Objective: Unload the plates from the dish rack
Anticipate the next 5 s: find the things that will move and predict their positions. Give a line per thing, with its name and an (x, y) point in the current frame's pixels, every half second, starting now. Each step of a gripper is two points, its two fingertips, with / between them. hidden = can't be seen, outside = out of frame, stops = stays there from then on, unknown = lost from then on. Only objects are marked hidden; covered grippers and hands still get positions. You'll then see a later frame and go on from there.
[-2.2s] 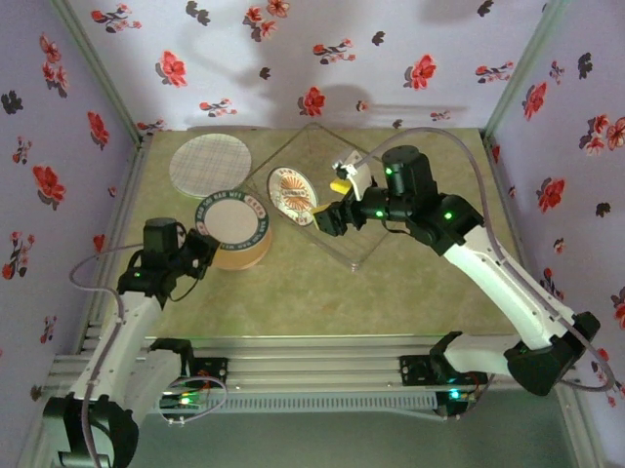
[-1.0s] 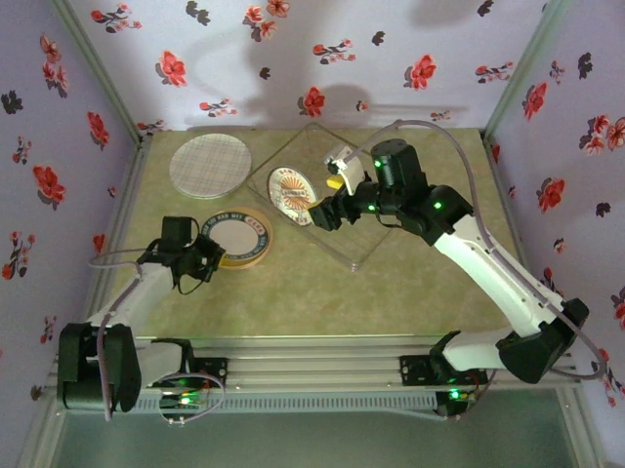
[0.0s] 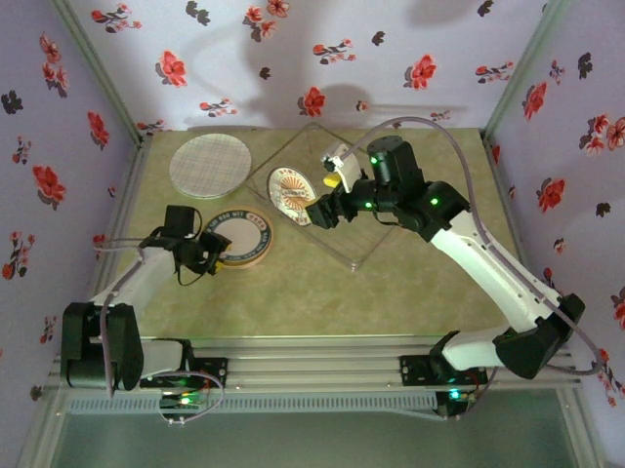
white plate with orange sunburst: (293, 196) (293, 196) (293, 196) (293, 196) (293, 196) (292, 198) (296, 181) (309, 159) (323, 140) (318, 139) (317, 137)
robot's left gripper: (222, 261)/(229, 247) (220, 258)/(230, 240) (215, 248)/(226, 228) (209, 181)/(223, 169) (202, 167)/(216, 157) (202, 168)/(217, 157) (204, 169)/(218, 158) (230, 175)/(245, 163) (274, 171)/(288, 158) (283, 167)/(291, 159) (290, 157)/(290, 157)
robot's right gripper: (306, 207)/(325, 184) (303, 208)/(322, 185) (300, 196)/(323, 178) (300, 196)/(322, 187) (302, 198)/(315, 192) (304, 192)/(307, 191) (308, 184)/(309, 182) (342, 144)/(344, 144) (351, 145)/(353, 146) (340, 148)/(341, 149) (342, 148)/(343, 149)

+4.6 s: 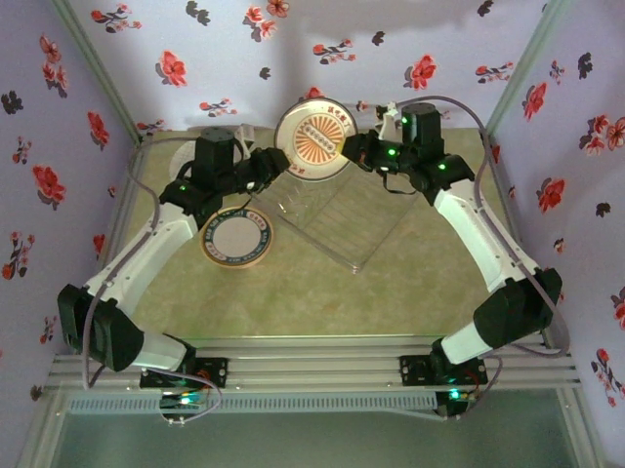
white plate with orange sunburst: (315, 139) (318, 136) (320, 134) (307, 139) (279, 150) (241, 190) (238, 206) (234, 221) (232, 234) stops
robot's left gripper: (286, 166)/(291, 160) (291, 156)/(291, 156) (290, 152)/(290, 152) (281, 156)/(281, 156) (253, 170)/(253, 170) (219, 211)/(219, 211) (211, 246)/(211, 246) (211, 252)/(211, 252) (216, 250)/(216, 250) stops
robot's right gripper: (339, 148)/(341, 149) (342, 147)/(345, 149) (342, 144)/(354, 152) (348, 143)/(363, 149) (355, 149)/(374, 150) (328, 175)/(354, 155) (320, 180)/(346, 158) (317, 180)/(343, 157) stops

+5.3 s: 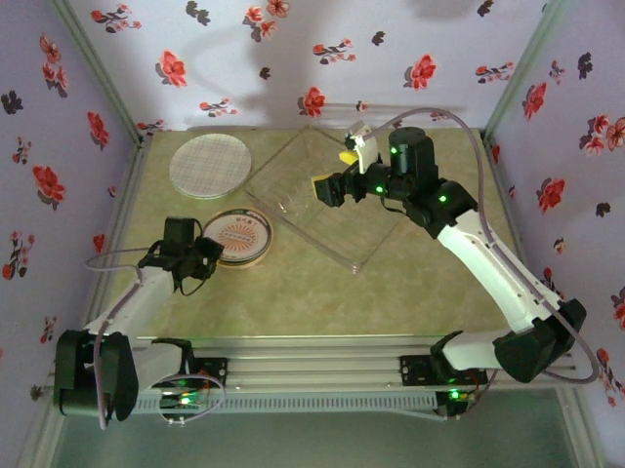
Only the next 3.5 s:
robot's left gripper: (218, 256)/(221, 250) (219, 260)/(223, 250) (217, 259)/(224, 243) (203, 253)/(220, 222) (165, 253)/(189, 223) (139, 255)/(176, 243) (148, 233)/(183, 222) (164, 224)/(197, 217)
robot's right gripper: (314, 181)/(340, 159) (314, 181)/(340, 159) (314, 181)/(340, 159) (328, 164)/(362, 146) (450, 202)/(491, 216) (433, 250)/(468, 255) (419, 217)/(453, 222) (421, 212)/(454, 218)

